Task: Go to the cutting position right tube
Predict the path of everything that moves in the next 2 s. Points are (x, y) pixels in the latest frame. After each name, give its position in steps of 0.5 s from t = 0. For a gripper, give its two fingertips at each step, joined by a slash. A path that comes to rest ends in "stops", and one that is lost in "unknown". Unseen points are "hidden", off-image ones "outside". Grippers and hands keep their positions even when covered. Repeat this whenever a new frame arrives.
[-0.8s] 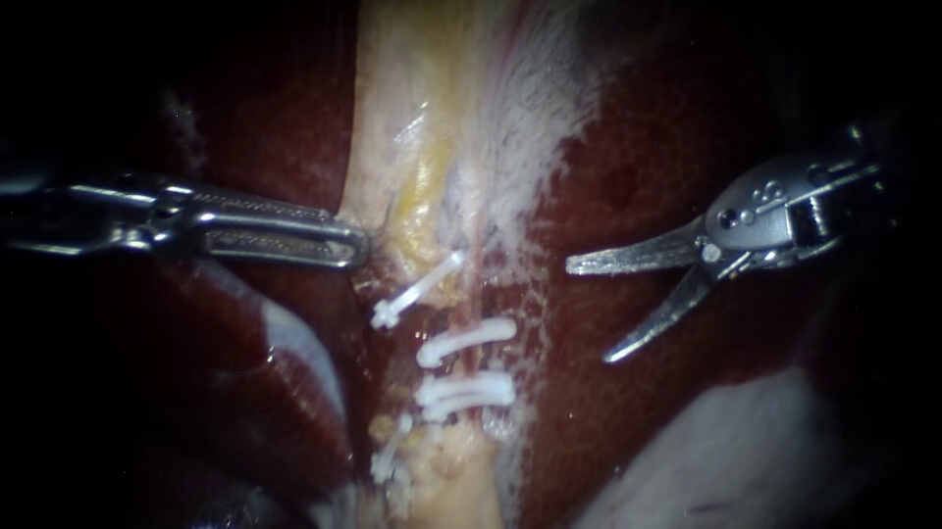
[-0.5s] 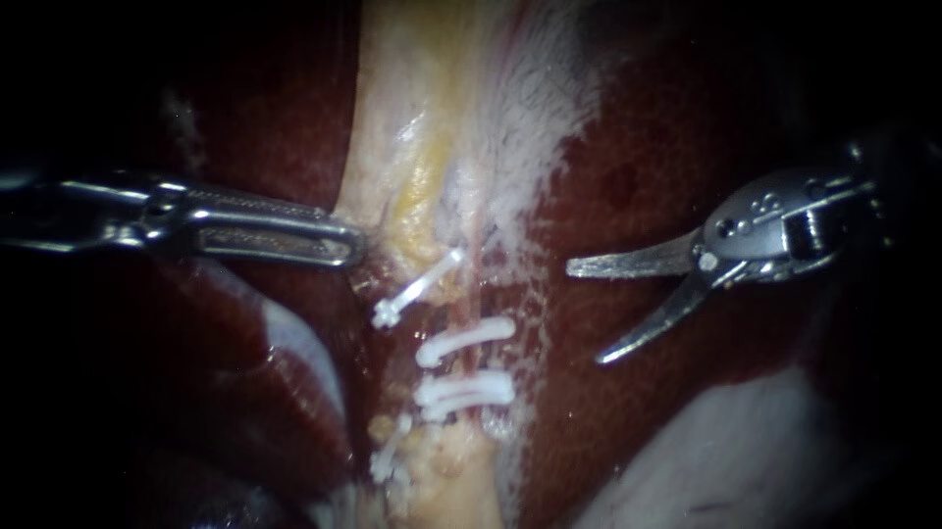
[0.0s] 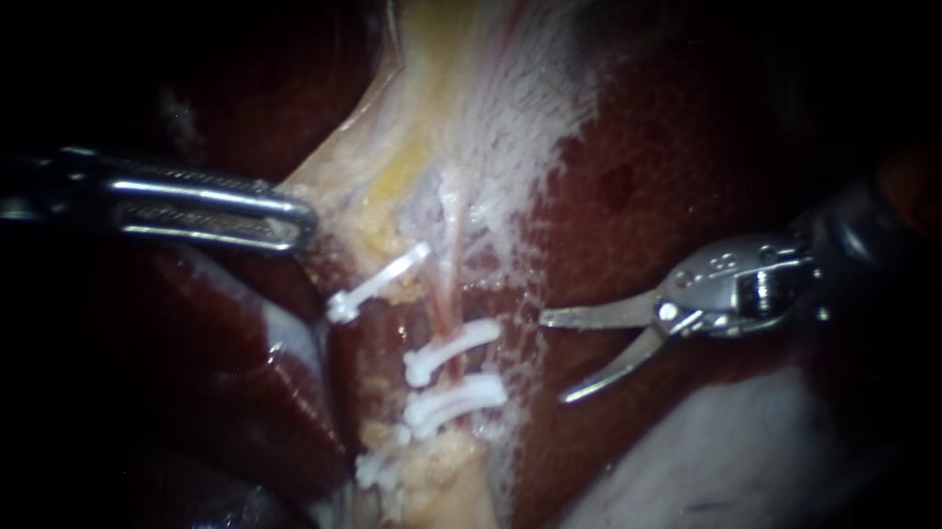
pale yellow gallbladder tissue: (391, 159) (362, 159) (364, 159) stops
left gripper: (315, 217)/(309, 241) (268, 204)/(261, 232) (271, 204)/(264, 233) (278, 206)/(270, 235) (283, 209)/(276, 238)
right gripper: (542, 317)/(561, 400) (487, 338)/(497, 413) (477, 356)/(482, 411) (449, 381)/(449, 409) (423, 396)/(420, 408)

